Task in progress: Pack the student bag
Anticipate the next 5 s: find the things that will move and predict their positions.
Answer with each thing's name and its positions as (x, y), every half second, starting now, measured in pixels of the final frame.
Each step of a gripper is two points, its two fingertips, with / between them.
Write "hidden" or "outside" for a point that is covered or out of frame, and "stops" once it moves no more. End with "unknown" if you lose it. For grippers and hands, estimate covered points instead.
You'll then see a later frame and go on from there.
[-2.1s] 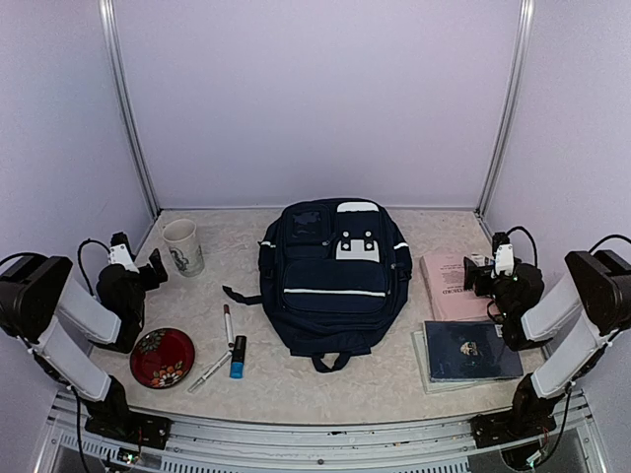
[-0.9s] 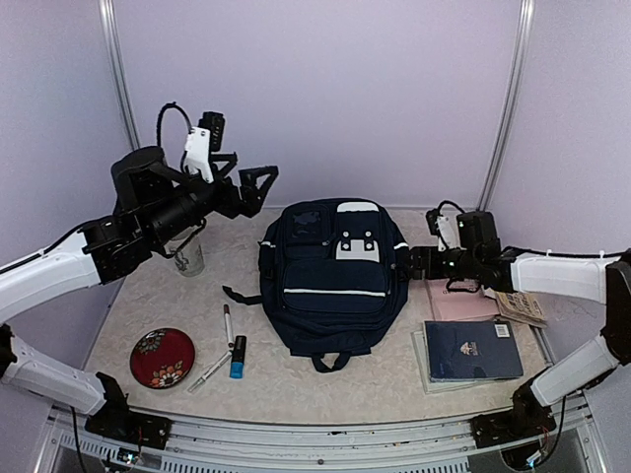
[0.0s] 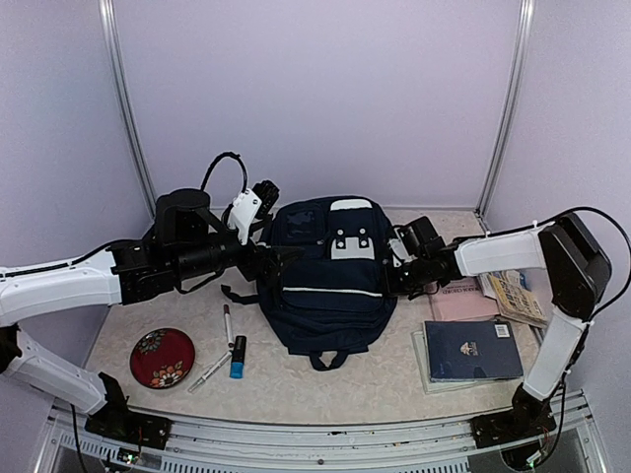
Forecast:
navy blue backpack: (328, 275) (350, 252) (372, 247) (349, 264) (326, 282) (320, 296) (316, 313) (319, 323) stops
robot's left gripper: (272, 220)/(303, 252) (271, 217)/(302, 250) (279, 221)/(305, 260) (276, 194)/(297, 234) (278, 219)/(292, 251) (289, 243)/(289, 244) (278, 269)/(278, 270) (279, 296)/(279, 297) stops
robot's right gripper: (378, 288)/(380, 288) (391, 229)/(394, 228) (400, 207)/(401, 204) (352, 262)/(352, 257) (342, 278)/(342, 274) (340, 261)/(352, 197) (329, 208)/(343, 198) (331, 300)/(335, 284) (318, 302)/(319, 295) (320, 303)/(322, 296) (324, 310)/(326, 302)

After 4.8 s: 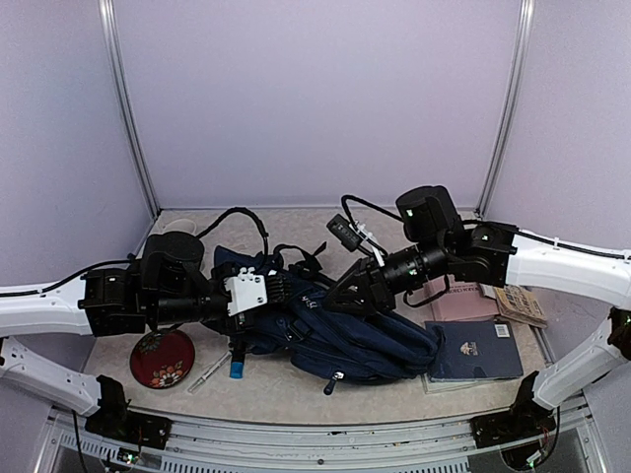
navy blue backpack: (321, 322) (321, 322) (321, 322) (321, 324) (321, 318) (318, 292) (317, 274) (312, 287) (293, 286) stops
robot's left gripper: (279, 293)/(279, 295) (279, 293)/(279, 295) (279, 293)/(279, 295) (279, 294)/(279, 296) (280, 289)/(281, 290) (277, 261)/(277, 262) (278, 253)/(278, 254) (297, 273)/(301, 325) (338, 223)/(361, 251) (328, 221)/(353, 244) (326, 223)/(344, 237)
robot's right gripper: (324, 306)/(327, 297) (322, 311)/(323, 306) (319, 308)/(320, 305) (315, 314)/(316, 310) (319, 307)/(319, 306) (369, 276)/(369, 276) (405, 238)/(405, 238) (381, 210)/(382, 209) (371, 218)/(372, 217) (366, 218)/(367, 218) (365, 220)/(366, 219)

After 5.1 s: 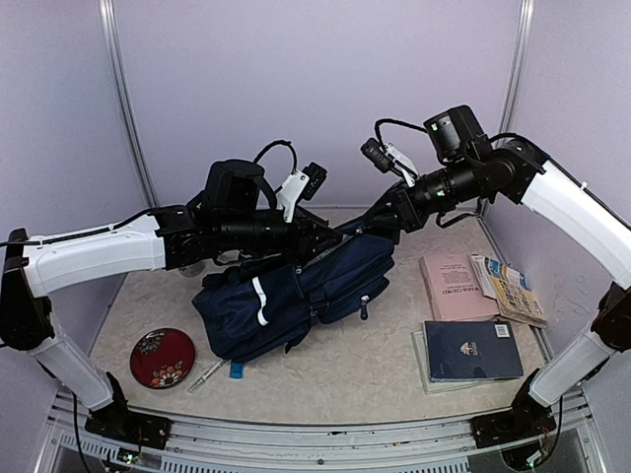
navy blue backpack: (293, 284) (294, 290) (300, 276) (320, 255) (331, 248) (321, 252) (309, 250) (307, 256) (315, 259) (326, 251) (328, 224)
robot's left gripper: (327, 228)/(340, 238) (343, 250)/(345, 252) (323, 227)/(325, 228) (298, 191)/(299, 193) (284, 225)/(300, 242) (285, 174)/(323, 197) (305, 175)/(307, 176) (282, 189)/(285, 192) (275, 190)/(277, 193) (277, 187)/(280, 190) (312, 137)/(315, 139)
robot's right gripper: (365, 220)/(366, 219) (365, 223)/(366, 223) (400, 217)/(400, 217) (439, 165)/(440, 164) (414, 141)/(414, 140) (371, 145)/(371, 145) (367, 146)/(367, 146) (407, 176)/(407, 176) (399, 232)/(400, 232) (401, 237)/(409, 235) (455, 228)/(490, 227)

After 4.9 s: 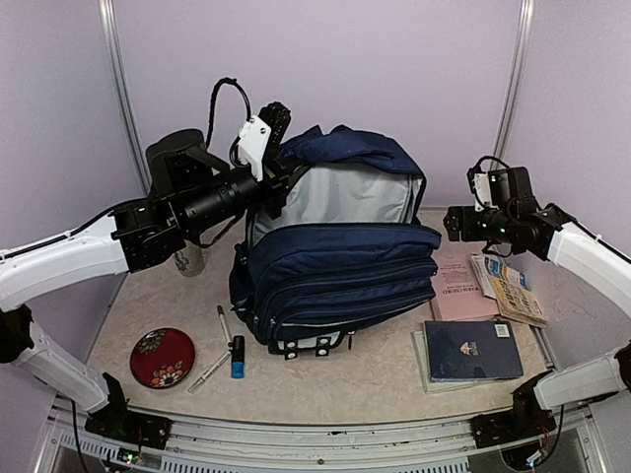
navy blue backpack: (334, 244) (314, 220) (300, 260) (293, 268) (292, 271) stops
robot's left gripper: (307, 154)/(310, 157) (303, 123)/(306, 125) (301, 196)/(304, 199) (286, 201)/(289, 204) (284, 204)/(286, 206) stops
robot's right gripper: (446, 221)/(480, 220) (473, 249)/(504, 246) (473, 272)/(499, 266) (475, 274)/(496, 265) (471, 273)/(491, 262) (422, 291)/(451, 282) (419, 296)/(452, 291) (436, 290)/(469, 290) (453, 284)/(486, 288) (465, 274)/(499, 278) (453, 275)/(486, 279)

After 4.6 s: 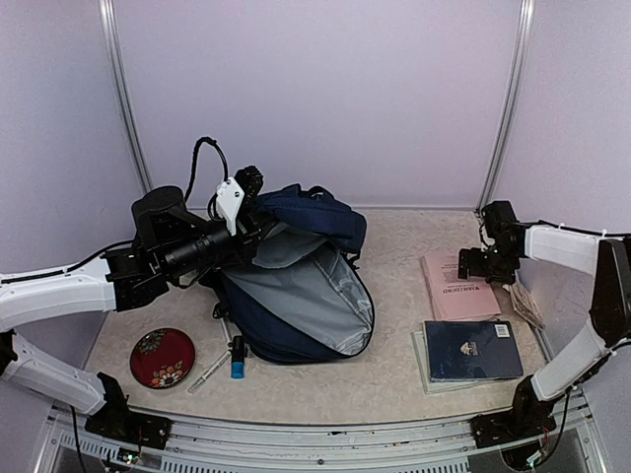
navy blue backpack: (291, 275) (291, 275) (291, 275) (291, 275) (291, 277) (287, 280) (276, 283) (266, 280) (257, 270) (251, 266) (248, 266)
pink book: (459, 287) (456, 287) (453, 287) (444, 289) (410, 295) (379, 300) (357, 298) (336, 290) (317, 280) (313, 276) (314, 274)
robot's left gripper: (281, 207)/(284, 210) (280, 207)/(283, 210) (280, 207)/(282, 210) (280, 207)/(282, 210) (280, 208)/(282, 211) (281, 210)/(283, 213) (280, 212)/(283, 215) (278, 211)/(281, 214) (257, 190)/(260, 192) (234, 178)/(237, 179) (229, 180)/(232, 181)
robot's right gripper: (463, 273)/(498, 277) (456, 270)/(489, 273) (456, 259)/(486, 263) (440, 269)/(464, 274) (400, 269)/(425, 271) (398, 306)/(414, 310) (384, 293)/(387, 295) (353, 276)/(359, 280) (316, 265)/(325, 267) (300, 266)/(314, 264) (299, 267)/(315, 262)

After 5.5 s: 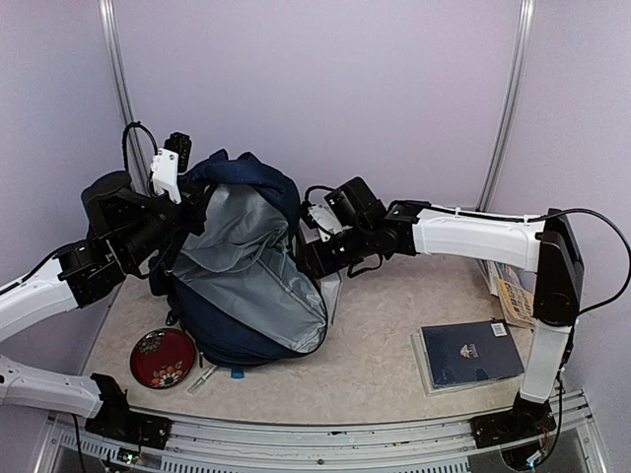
navy blue backpack: (241, 262) (234, 260) (227, 264) (227, 264) (227, 264) (227, 264) (227, 264) (227, 264) (228, 265) (231, 264) (235, 261)
pink book: (317, 273) (316, 273) (309, 274) (311, 274) (312, 273) (313, 273) (314, 273) (316, 272) (330, 246) (337, 215) (320, 211)
robot's left gripper: (211, 177)/(214, 178) (202, 176)/(205, 177) (195, 179)/(199, 180) (196, 180)/(199, 181) (197, 180)/(200, 182) (197, 180)/(200, 182) (199, 181)/(202, 183) (199, 181)/(202, 183) (199, 181)/(202, 183) (209, 180)/(212, 182) (217, 177)/(220, 179)
robot's right gripper: (299, 269)/(314, 263) (297, 270)/(312, 264) (287, 275)/(302, 268) (293, 272)/(309, 264) (292, 269)/(308, 260) (289, 263)/(305, 255) (304, 262)/(341, 248) (318, 287)/(343, 277) (328, 277)/(342, 272) (403, 191)/(414, 183) (351, 276)/(355, 259)

